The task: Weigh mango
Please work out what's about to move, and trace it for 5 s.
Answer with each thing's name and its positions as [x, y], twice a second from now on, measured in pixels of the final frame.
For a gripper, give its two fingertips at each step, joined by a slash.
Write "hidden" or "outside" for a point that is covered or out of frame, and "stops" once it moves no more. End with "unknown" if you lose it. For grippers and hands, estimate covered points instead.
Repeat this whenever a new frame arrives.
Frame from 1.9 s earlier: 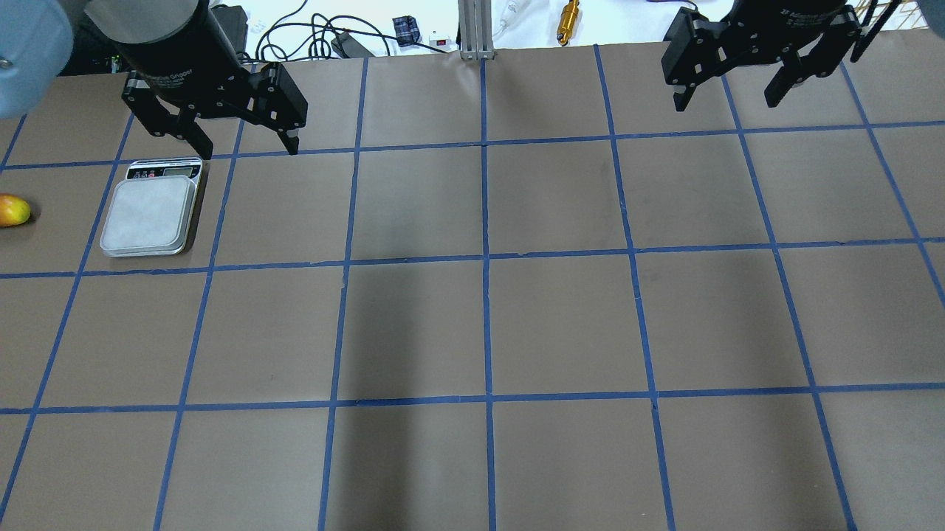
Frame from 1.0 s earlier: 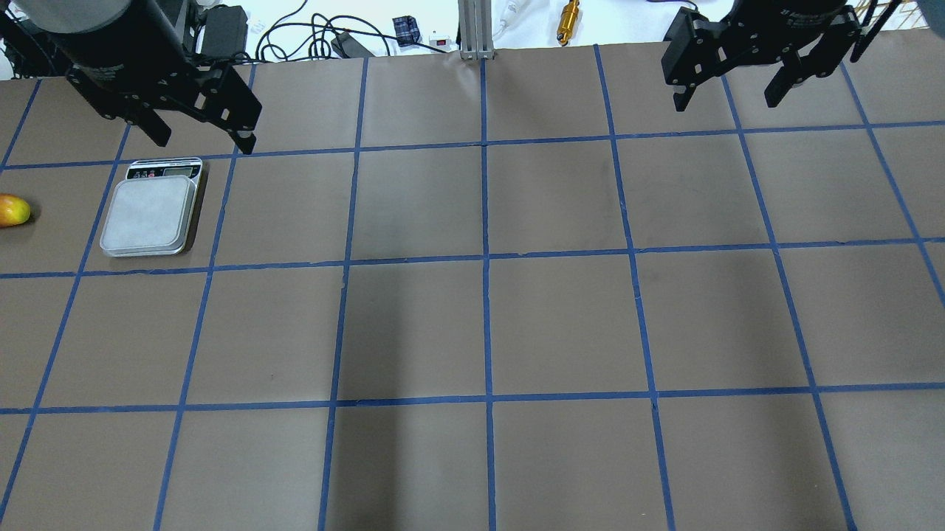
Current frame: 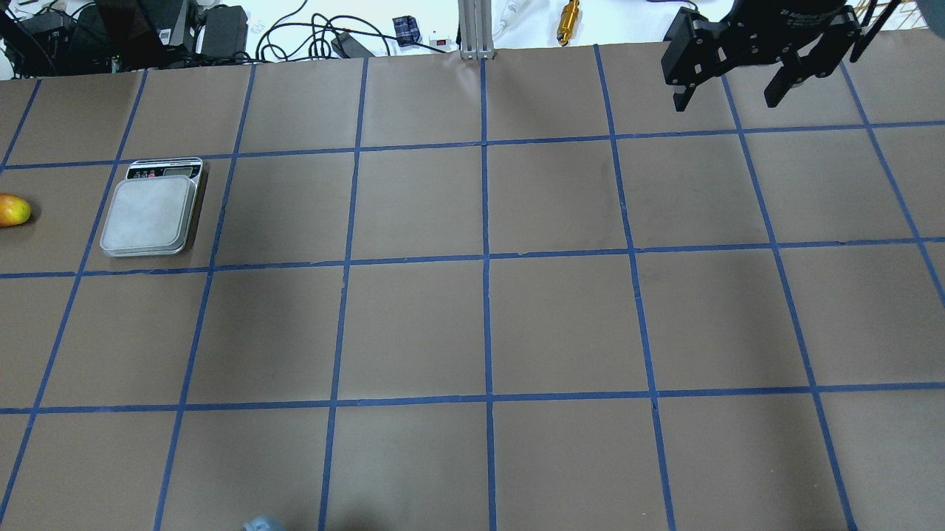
robot's left gripper: outside outside outside outside outside outside outside [1, 194]/outside [12, 201]/[7, 239] [17, 205]/[13, 235] [9, 201]/[5, 228]

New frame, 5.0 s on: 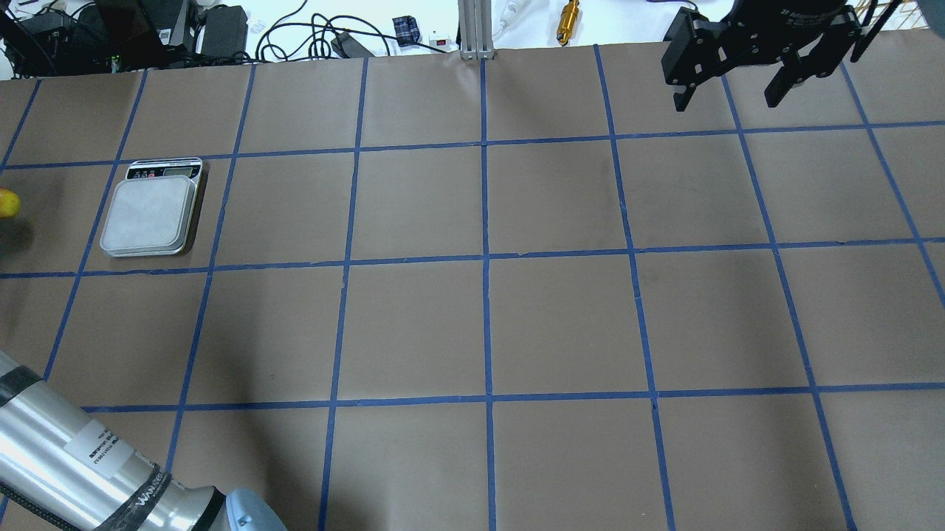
red-yellow mango: [0, 204] [5, 189] [52, 173] [104, 175] [135, 184] [138, 193] stops
robot's left gripper: [10, 202]/[6, 228] [20, 187]/[14, 215] [68, 173]/[62, 201] [123, 172]/[118, 200] [151, 183]/[147, 210] [157, 193]/[153, 220] [150, 181]/[143, 223] [114, 164]/[104, 210] [69, 153]/[62, 205] [37, 162]/[50, 215] [62, 158]/[109, 196]

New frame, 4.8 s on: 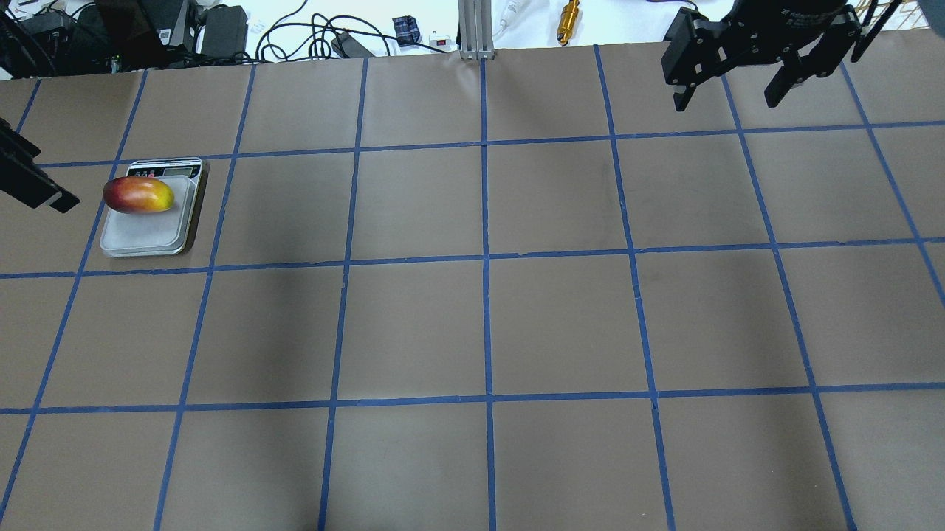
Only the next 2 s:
robot's left gripper: [42, 160]/[80, 203] [116, 153]/[176, 181] [191, 167]/[264, 174] [219, 175]/[295, 171] [228, 167]/[303, 164]

